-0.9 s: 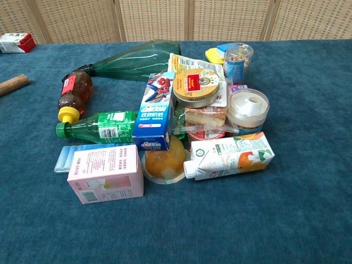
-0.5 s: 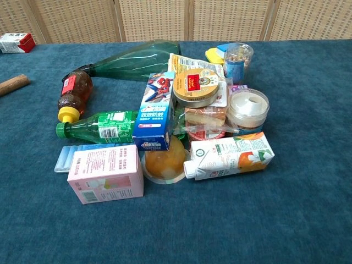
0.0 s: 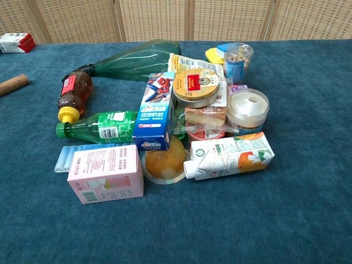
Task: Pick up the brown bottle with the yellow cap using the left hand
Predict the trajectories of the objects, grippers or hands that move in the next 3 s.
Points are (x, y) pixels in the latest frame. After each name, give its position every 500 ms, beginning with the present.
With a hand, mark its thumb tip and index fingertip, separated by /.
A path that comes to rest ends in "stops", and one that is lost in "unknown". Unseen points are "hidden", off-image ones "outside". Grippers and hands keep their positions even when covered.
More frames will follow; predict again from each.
brown bottle with yellow cap: (75, 94) (75, 94) (75, 94) (77, 93) (75, 93) (67, 86) (48, 51)
silver five-fingered robot hand: outside (0, 77)/(37, 39) (30, 101)/(75, 63) (53, 107)/(97, 73) (65, 113)/(101, 91) (67, 109)/(86, 95) (59, 60)/(59, 47)

